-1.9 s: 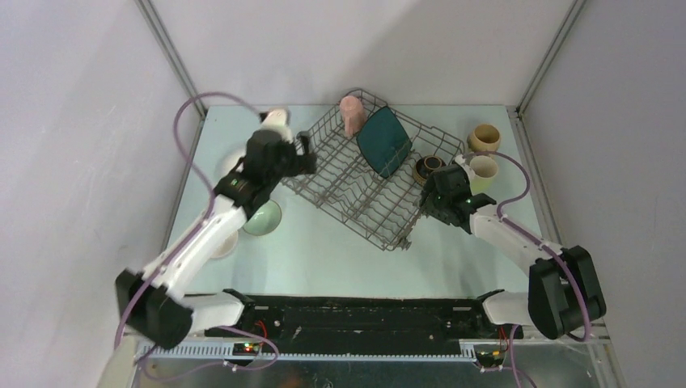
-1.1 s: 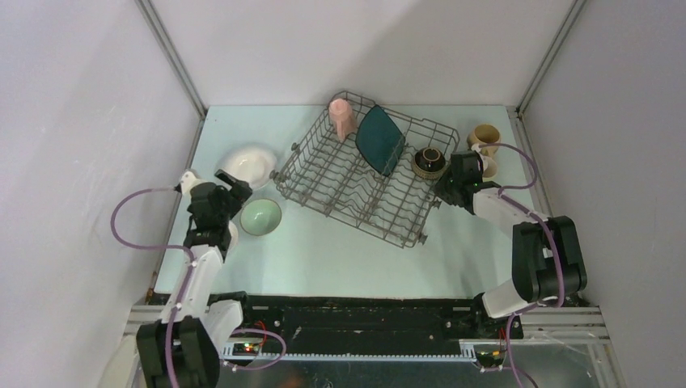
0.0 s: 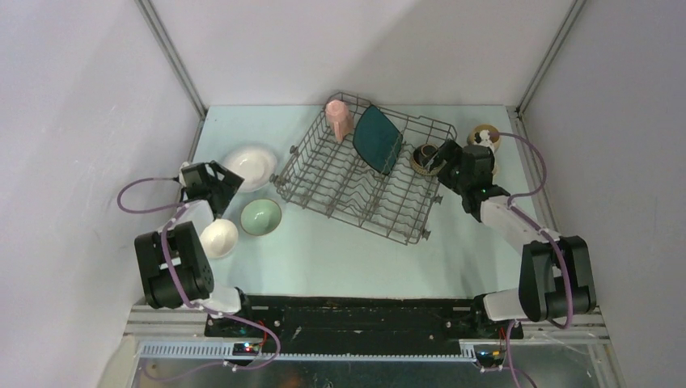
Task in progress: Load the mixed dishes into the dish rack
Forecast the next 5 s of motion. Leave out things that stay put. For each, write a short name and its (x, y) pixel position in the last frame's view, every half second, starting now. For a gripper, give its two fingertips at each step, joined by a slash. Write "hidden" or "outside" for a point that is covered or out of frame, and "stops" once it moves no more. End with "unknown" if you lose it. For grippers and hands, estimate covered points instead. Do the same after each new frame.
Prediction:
white plate: (248, 167) (248, 167) (247, 167) (239, 165) (232, 142) (276, 153) (321, 164) (359, 175) (362, 182) stops
robot's left gripper: (227, 203)/(241, 180) (229, 206)/(242, 184) (240, 188)/(242, 181) (228, 185)/(228, 185) (226, 155)/(226, 155) (294, 168)/(294, 168) (331, 179)/(331, 179) (342, 177)/(342, 177) (342, 182)/(351, 183) (327, 188)/(352, 191) (283, 187)/(312, 185)

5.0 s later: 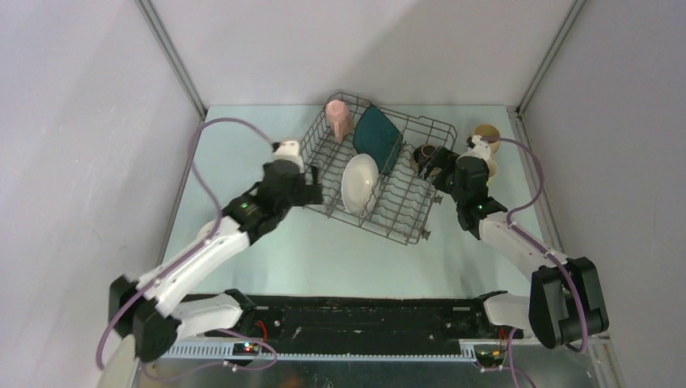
yellow-green mug: (480, 173) (480, 173) (480, 173) (481, 173) (465, 148) (397, 163) (382, 164) (373, 159) (359, 159) (344, 159) (314, 149)
robot's left gripper: (291, 185)/(320, 185) (276, 198)/(300, 191) (273, 198)/(297, 192) (272, 197)/(295, 191) (288, 196)/(310, 194) (314, 172)/(330, 178) (335, 164)/(345, 169) (356, 182)/(350, 167) (359, 182)/(351, 171) (358, 182)/(355, 177) (349, 184)/(349, 183)
robot's right gripper: (421, 163)/(446, 174) (476, 162)/(496, 183) (489, 174)/(500, 194) (490, 184)/(491, 185) (486, 158)/(486, 158) (400, 166)/(400, 167) (393, 162)/(394, 162) (382, 145)/(382, 144) (365, 141)/(366, 140) (359, 138)/(359, 137) (363, 154)/(380, 114)

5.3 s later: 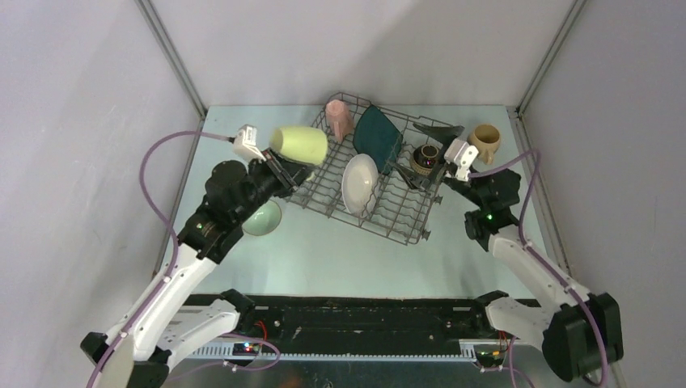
yellow-green mug: (299, 145) (305, 137) (322, 132) (327, 135) (326, 139) (325, 142) stops
robot's left gripper: (311, 166)/(312, 165) (299, 160)/(302, 161) (314, 148)/(316, 148) (318, 156)/(320, 156) (319, 155)/(321, 155) (314, 157)/(323, 160) (304, 141)/(325, 146) (282, 155)/(308, 156) (279, 175)/(307, 171) (274, 183)/(299, 177) (274, 194)/(299, 186)
robot's right gripper: (389, 158)/(412, 124) (403, 168)/(432, 147) (421, 179)/(451, 165) (427, 182)/(456, 173) (428, 181)/(457, 175) (429, 183)/(458, 178) (428, 184)/(456, 178) (450, 175)/(478, 184) (492, 151)/(512, 174) (505, 131)/(519, 151) (494, 141)/(504, 153)

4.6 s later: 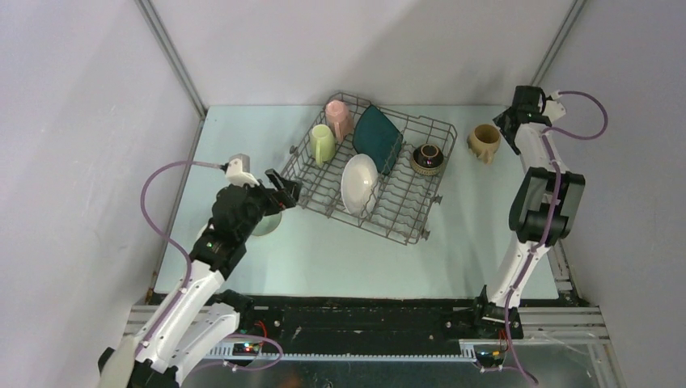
tan patterned mug: (483, 140) (485, 147) (477, 140) (430, 133) (365, 157) (347, 164) (336, 166) (318, 166) (308, 163) (315, 156) (323, 161)
robot's left gripper: (274, 189)/(299, 182) (275, 195)/(299, 186) (296, 197)/(316, 191) (335, 194)/(347, 201) (350, 190)/(350, 204) (354, 191)/(353, 202) (353, 192)/(354, 195) (330, 195)/(333, 197) (294, 196)/(297, 196) (302, 178)/(306, 179) (307, 175)/(310, 177)
robot's right gripper: (504, 127)/(517, 146) (495, 148)/(499, 152) (500, 155)/(500, 155) (425, 134)/(426, 135) (364, 159)/(364, 159) (348, 168)/(348, 168) (340, 173)/(341, 175) (374, 155)/(389, 167) (401, 163)/(420, 173) (412, 168)/(430, 178) (414, 173)/(431, 181)

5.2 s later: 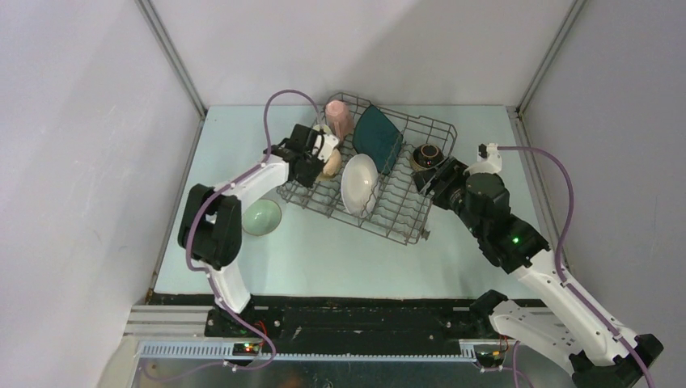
pale green bowl: (260, 217) (260, 217) (260, 217) (260, 217) (260, 217) (260, 217) (262, 218) (256, 210) (259, 186) (308, 190) (332, 203)
robot's left gripper: (308, 179)/(311, 181) (309, 185)/(313, 189) (291, 173)/(310, 185) (270, 191)/(295, 187) (258, 233)/(276, 215) (259, 247)/(265, 224) (265, 235)/(265, 235) (253, 221)/(254, 221) (258, 193)/(259, 193) (303, 185)/(303, 185) (325, 190)/(325, 190)
robot's right gripper: (414, 173)/(431, 181) (412, 174)/(429, 182) (412, 174)/(430, 182) (424, 178)/(443, 187) (424, 185)/(443, 194) (425, 189)/(444, 197) (427, 190)/(445, 198) (424, 191)/(443, 199) (411, 192)/(433, 195) (392, 203)/(410, 196) (362, 226)/(375, 208)

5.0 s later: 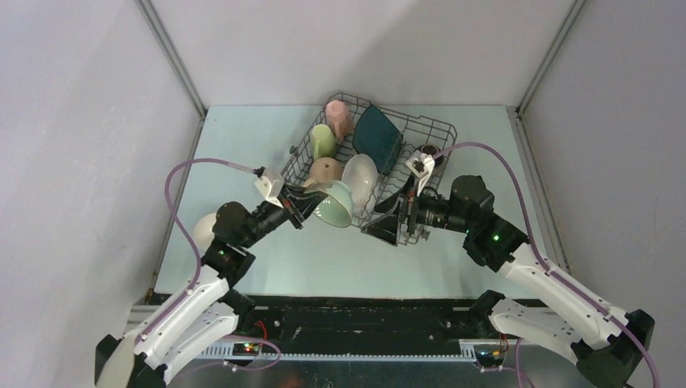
pale green bowl: (333, 204) (339, 211) (344, 217) (347, 215) (371, 188) (402, 179) hidden (410, 190) (415, 193) stops
robot's left gripper: (326, 191)/(326, 191) (340, 202)/(340, 202) (340, 202)/(340, 202) (339, 193)/(341, 199) (335, 174)/(348, 189) (293, 168)/(317, 176) (245, 185)/(277, 185) (237, 201)/(268, 195) (242, 213)/(271, 203) (227, 225)/(248, 206) (217, 225)/(232, 206)
robot's right gripper: (362, 227)/(374, 208) (356, 228)/(366, 197) (347, 235)/(354, 206) (350, 228)/(358, 206) (368, 201)/(383, 187) (395, 190)/(415, 177) (402, 186)/(418, 168) (409, 191)/(422, 173) (404, 194)/(423, 171) (401, 179)/(427, 159) (401, 177)/(429, 159)

